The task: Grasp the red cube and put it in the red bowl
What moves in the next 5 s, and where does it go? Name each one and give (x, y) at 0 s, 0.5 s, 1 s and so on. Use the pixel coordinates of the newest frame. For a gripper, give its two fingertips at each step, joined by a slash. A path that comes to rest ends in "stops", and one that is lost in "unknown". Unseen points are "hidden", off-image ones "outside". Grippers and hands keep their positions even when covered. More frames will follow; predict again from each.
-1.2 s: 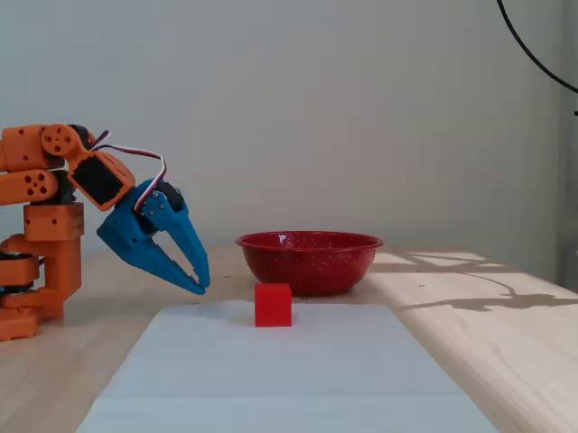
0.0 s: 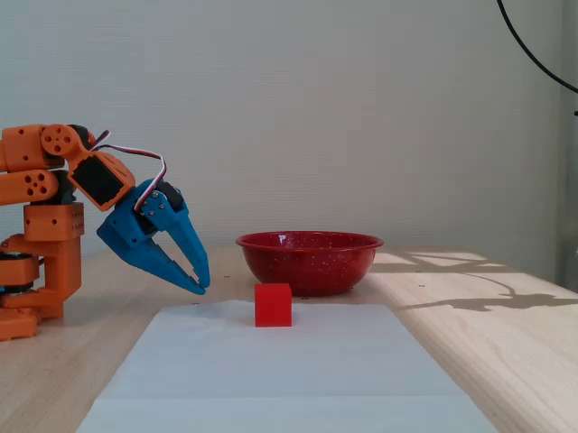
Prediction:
red cube: (273, 305) (273, 305) (273, 305) (273, 305) (273, 305) (273, 305) (273, 305) (269, 305) (255, 293) (272, 235) (289, 177)
blue gripper: (203, 292)/(207, 286) (168, 305)/(173, 299) (176, 246)/(192, 240) (191, 263)/(236, 250) (206, 279)/(279, 260) (219, 296)/(316, 272) (226, 311)/(320, 292) (230, 320)/(304, 310) (235, 309)/(278, 308) (256, 252)/(294, 244) (276, 194)/(310, 181)

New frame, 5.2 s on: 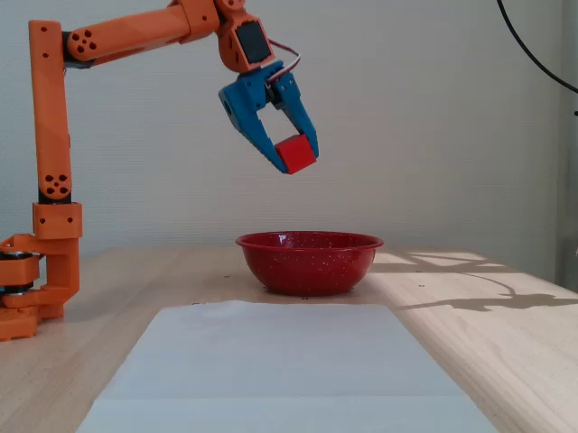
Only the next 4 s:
blue gripper: (284, 171)/(316, 156) (275, 217)/(312, 197) (270, 216)/(286, 207) (258, 225)/(266, 218) (244, 238)/(249, 231) (229, 254)/(233, 246) (215, 280)/(219, 272) (205, 291)/(209, 284) (203, 292)/(207, 286)

